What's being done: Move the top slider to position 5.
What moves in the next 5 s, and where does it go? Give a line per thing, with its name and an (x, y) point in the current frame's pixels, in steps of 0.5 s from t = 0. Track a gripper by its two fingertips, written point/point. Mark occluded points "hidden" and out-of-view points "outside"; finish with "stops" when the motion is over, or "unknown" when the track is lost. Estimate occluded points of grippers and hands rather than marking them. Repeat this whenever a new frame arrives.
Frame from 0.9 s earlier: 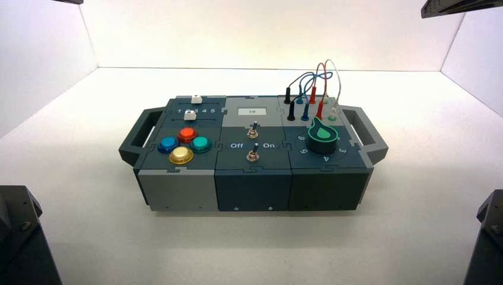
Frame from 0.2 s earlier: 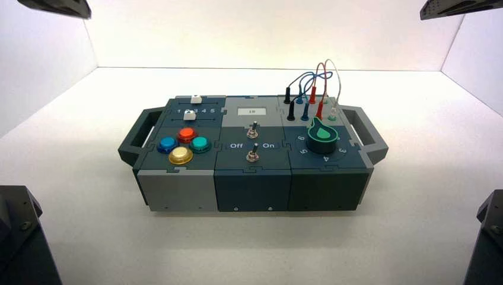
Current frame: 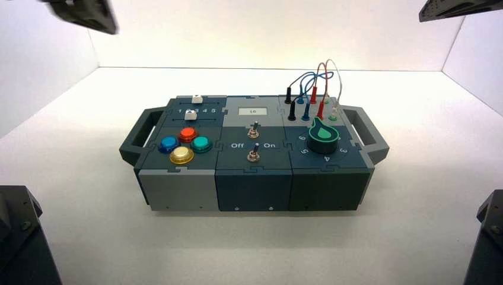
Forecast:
white slider knob: (196, 99) (196, 99) (196, 99) (196, 99) (196, 99) (197, 99) (199, 99) (203, 99) (210, 99) (214, 99) (215, 99)
robot's left gripper: (104, 29)/(104, 29) (161, 84)/(161, 84) (174, 80)/(174, 80) (178, 91)/(178, 91) (184, 86)/(184, 86) (189, 95)/(189, 95) (191, 100)/(191, 100) (195, 97)/(195, 97) (202, 99)/(202, 99) (207, 97)/(207, 97) (209, 98)/(209, 98)

